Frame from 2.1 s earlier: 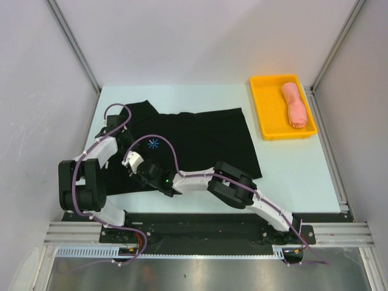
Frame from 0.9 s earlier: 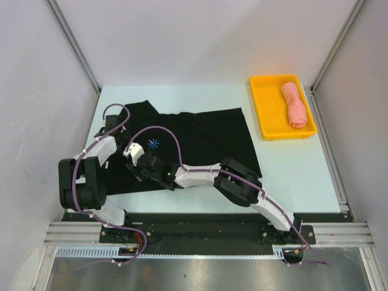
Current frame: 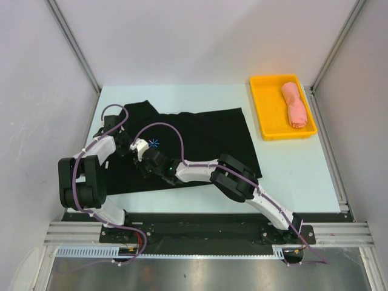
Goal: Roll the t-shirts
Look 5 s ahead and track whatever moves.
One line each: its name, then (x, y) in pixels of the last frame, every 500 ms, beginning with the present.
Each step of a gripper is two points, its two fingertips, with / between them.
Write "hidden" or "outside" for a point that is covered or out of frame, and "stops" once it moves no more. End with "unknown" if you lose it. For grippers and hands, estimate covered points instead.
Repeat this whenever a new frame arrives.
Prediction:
robot's left gripper: (133, 151)/(134, 151) (132, 150)/(132, 150) (131, 145)/(131, 144) (126, 145)/(130, 142) (116, 126)/(127, 118) (114, 105)/(125, 99) (122, 110)/(131, 105) (129, 107)/(129, 107) (131, 102)/(131, 102) (131, 99)/(131, 99) (128, 92)/(128, 92)
robot's right gripper: (138, 169)/(139, 168) (146, 157)/(146, 157) (155, 150)/(155, 150) (162, 146)/(164, 146) (170, 134)/(180, 131) (180, 126)/(189, 124) (201, 115)/(211, 114) (226, 106)/(237, 108) (234, 111)/(243, 113) (237, 108)/(243, 109) (239, 104)/(239, 104)

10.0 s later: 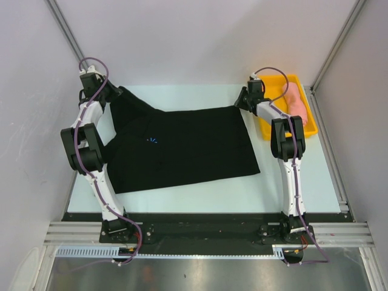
black t-shirt: (174, 147) (174, 147) (175, 148) (177, 154) (178, 159) stops
robot's left gripper: (121, 91)/(121, 91) (122, 95)/(122, 95) (120, 99)/(120, 99) (114, 118)/(114, 118) (121, 155)/(121, 155) (113, 164)/(113, 164) stops
robot's right gripper: (235, 104)/(238, 105) (237, 102)/(237, 102) (241, 103)/(241, 103) (245, 108)/(245, 108) (246, 129)/(246, 129) (249, 134)/(249, 134) (244, 135)/(251, 138) (241, 142)/(249, 144) (249, 140)/(249, 140) (242, 135)/(249, 138) (242, 139)/(246, 141)

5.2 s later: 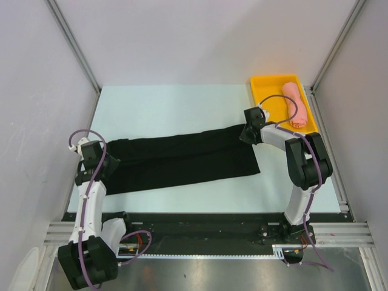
robot's left gripper: (114, 163)/(114, 163) (109, 160)/(109, 160) (114, 175)/(120, 166) (109, 157)/(115, 149) (109, 143)/(114, 137) (107, 144)/(112, 137) (110, 144)/(110, 144) (104, 142)/(104, 142) (99, 138)/(107, 129) (116, 147)/(126, 141) (127, 159)/(133, 156)
robot's right gripper: (244, 140)/(244, 140) (248, 134)/(248, 134) (247, 143)/(253, 145) (227, 133)/(233, 135) (226, 138)/(231, 140) (227, 135)/(231, 137) stops

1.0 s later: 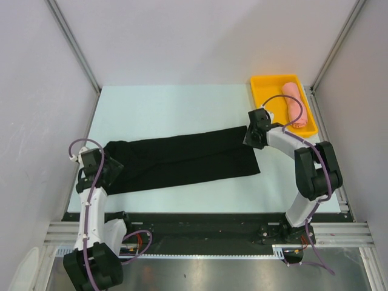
robot's left gripper: (114, 175)/(120, 166) (109, 156)/(115, 148) (109, 143)/(114, 136) (107, 144)/(112, 138) (110, 144)/(110, 144) (104, 142)/(104, 142) (100, 137)/(108, 129) (117, 148)/(126, 141) (127, 160)/(134, 157) (132, 162)/(133, 161) (134, 158)/(134, 158)
robot's right gripper: (247, 143)/(253, 145) (227, 134)/(232, 135) (227, 138)/(231, 139) (227, 135)/(231, 136) stops

